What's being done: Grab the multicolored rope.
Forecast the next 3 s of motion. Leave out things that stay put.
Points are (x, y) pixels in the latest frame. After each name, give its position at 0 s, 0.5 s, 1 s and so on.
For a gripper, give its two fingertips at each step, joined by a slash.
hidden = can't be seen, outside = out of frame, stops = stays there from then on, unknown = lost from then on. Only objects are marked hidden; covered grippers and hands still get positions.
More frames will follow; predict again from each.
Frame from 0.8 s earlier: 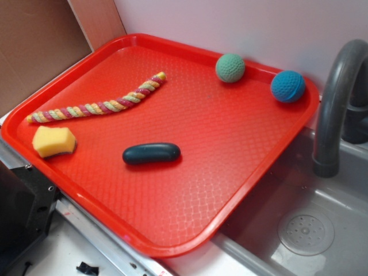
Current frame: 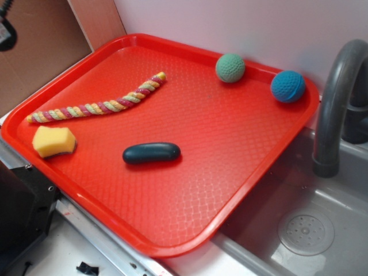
multicolored twisted rope: (102, 108) (102, 108) (102, 108) (102, 108) (102, 108) (101, 109) (88, 105)
robot's right gripper: outside/(14, 33) (56, 37)/(64, 53) (91, 66)/(94, 86) (106, 96)/(110, 117) (110, 104)/(116, 128) (112, 108)/(116, 121) (98, 101)/(103, 111)

